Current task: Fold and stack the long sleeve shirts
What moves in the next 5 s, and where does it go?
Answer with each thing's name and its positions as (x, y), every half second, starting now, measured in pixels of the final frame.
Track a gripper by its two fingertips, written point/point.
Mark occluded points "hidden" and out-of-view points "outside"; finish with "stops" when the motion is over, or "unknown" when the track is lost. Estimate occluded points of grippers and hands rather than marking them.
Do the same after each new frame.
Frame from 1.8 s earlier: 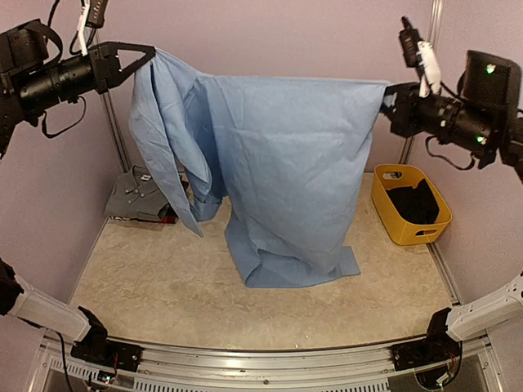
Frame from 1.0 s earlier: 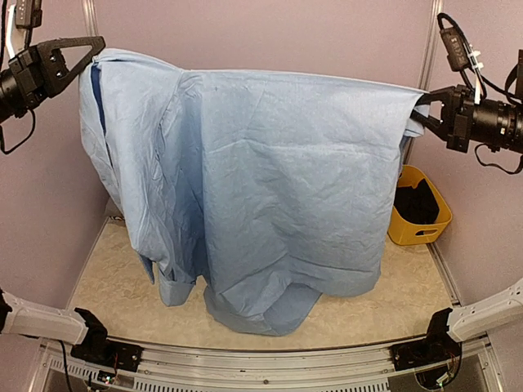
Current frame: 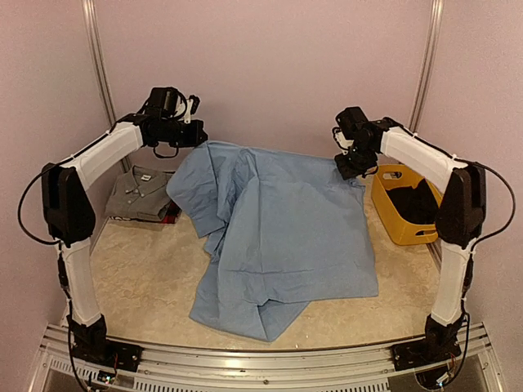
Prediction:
light blue long sleeve shirt: (271, 237) (275, 235) (277, 236) (277, 238) (277, 238) (282, 239) stops
robot's left gripper: (205, 138)/(205, 138) (213, 153)/(213, 153) (190, 161)/(212, 156) (189, 180)/(211, 177) (217, 229)/(231, 225) (217, 237)/(229, 233) (198, 236)/(211, 231) (222, 213)/(232, 209) (221, 231)/(230, 228) (207, 234)/(216, 232) (202, 233)/(212, 230)
robot's right gripper: (351, 171)/(352, 171) (341, 171)/(341, 170) (347, 186)/(363, 178) (328, 210)/(344, 205) (327, 233)/(342, 229) (337, 234)/(353, 231) (348, 237)/(365, 235) (349, 235)/(366, 233) (348, 244)/(365, 241) (297, 269)/(313, 258) (281, 325)/(295, 310)

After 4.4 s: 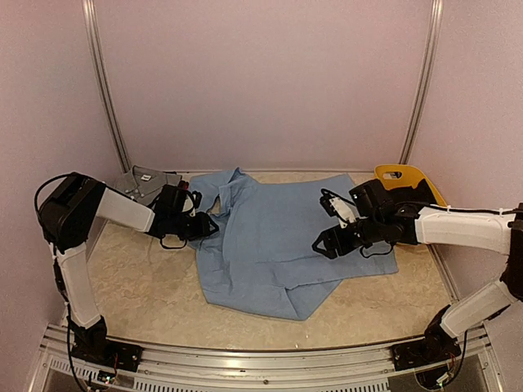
robot's left gripper: (209, 231)/(218, 229) (202, 235)/(211, 232) (204, 214)/(215, 211) (201, 239)/(210, 253) (206, 270)/(216, 284) (222, 276)/(235, 286) (248, 270)/(264, 280) (253, 276)/(267, 282) (263, 276)/(269, 278) (264, 277)/(264, 277) (262, 282)/(262, 282)
robot's right gripper: (313, 248)/(331, 240) (281, 321)/(296, 304) (282, 321)/(282, 321) (264, 263)/(264, 263) (264, 256)/(264, 256) (281, 232)/(281, 233) (302, 238)/(303, 238) (304, 241)/(305, 241) (305, 242)/(306, 242) (306, 243)/(309, 243) (312, 244)/(322, 243)

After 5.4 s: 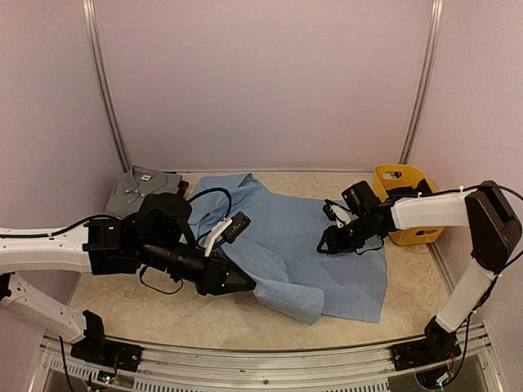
light blue long sleeve shirt: (284, 247) (277, 252) (272, 256) stops
robot's left gripper: (255, 286)/(255, 286) (220, 289)/(220, 289) (204, 296)/(204, 296) (232, 329)/(232, 329) (244, 316)/(247, 332) (215, 206)/(237, 213) (218, 204)/(239, 199) (230, 207)/(249, 202) (216, 206)/(234, 199) (213, 196)/(231, 189) (248, 254)/(262, 259)
robot's right gripper: (318, 250)/(329, 249) (323, 252)/(333, 251) (332, 262)/(342, 261) (340, 257)/(351, 256) (349, 256)/(360, 253) (344, 240)/(355, 238) (333, 230)/(343, 228) (332, 241)/(343, 240) (337, 244)/(348, 242) (338, 233)/(350, 231) (332, 256)/(342, 253)

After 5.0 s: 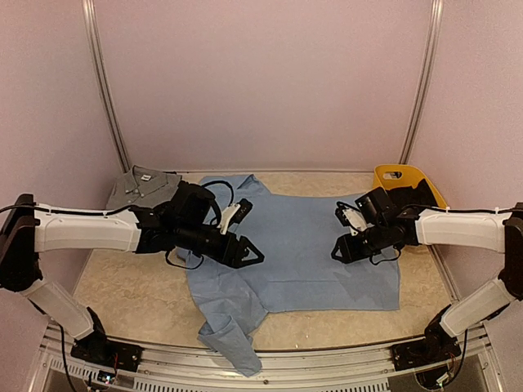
robot's left gripper: (248, 254)/(262, 259) (215, 320)/(229, 326) (211, 336)/(225, 343) (209, 270)/(228, 273) (196, 276)/(215, 277) (188, 278)/(206, 277) (181, 278)/(199, 277) (199, 265)/(218, 266) (235, 291)/(249, 310) (224, 328)/(236, 357) (229, 342)/(229, 342)
robot's right gripper: (332, 256)/(342, 253) (330, 260)/(341, 258) (335, 266)/(347, 263) (336, 268)/(347, 265) (337, 268)/(348, 265) (340, 269)/(351, 266) (342, 270)/(353, 267) (335, 261)/(346, 258) (330, 266)/(340, 263) (332, 265)/(343, 263) (337, 266)/(348, 263)

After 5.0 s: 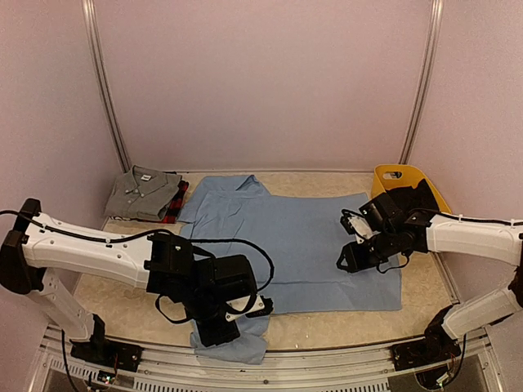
light blue long sleeve shirt: (275, 256) (276, 247) (276, 238) stops
robot's left gripper: (230, 340)/(230, 340) (221, 246)/(221, 246) (223, 215)/(223, 215) (229, 215)/(229, 215) (230, 218)/(230, 218) (230, 218)/(230, 218) (230, 219)/(230, 219) (230, 218)/(230, 218) (231, 216)/(231, 216) (227, 204)/(233, 204) (205, 192)/(222, 193)
robot's right gripper: (337, 266)/(348, 263) (345, 258)/(358, 255) (345, 258)/(361, 252) (347, 266)/(366, 258) (358, 278)/(375, 270) (370, 276)/(377, 272) (374, 265)/(380, 262) (376, 254)/(390, 247) (355, 237)/(373, 230) (294, 241)/(310, 238) (256, 269)/(268, 267)

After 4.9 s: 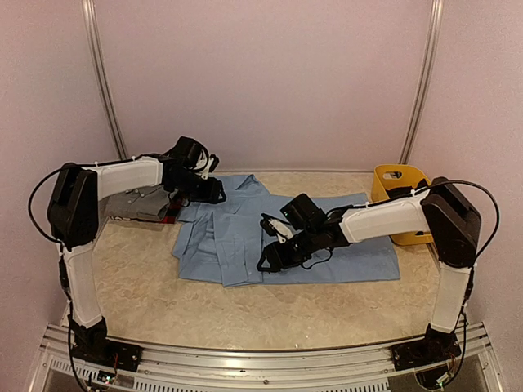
robot's left gripper: (210, 198)/(225, 199) (199, 186)/(217, 186) (199, 191)/(218, 191) (198, 186)/(217, 186) (201, 184)/(221, 185) (201, 199)/(221, 201) (206, 205)/(225, 208) (196, 205)/(214, 207) (197, 215)/(215, 215) (192, 213)/(210, 212) (186, 211)/(205, 210)
robot's right gripper: (259, 267)/(272, 265) (252, 273)/(262, 271) (254, 277)/(258, 276) (268, 262)/(268, 262) (313, 254)/(313, 254) (332, 255)/(332, 255) (329, 236)/(329, 236) (288, 187)/(288, 187) (271, 158)/(271, 158) (252, 170)/(252, 170) (247, 221)/(247, 221)

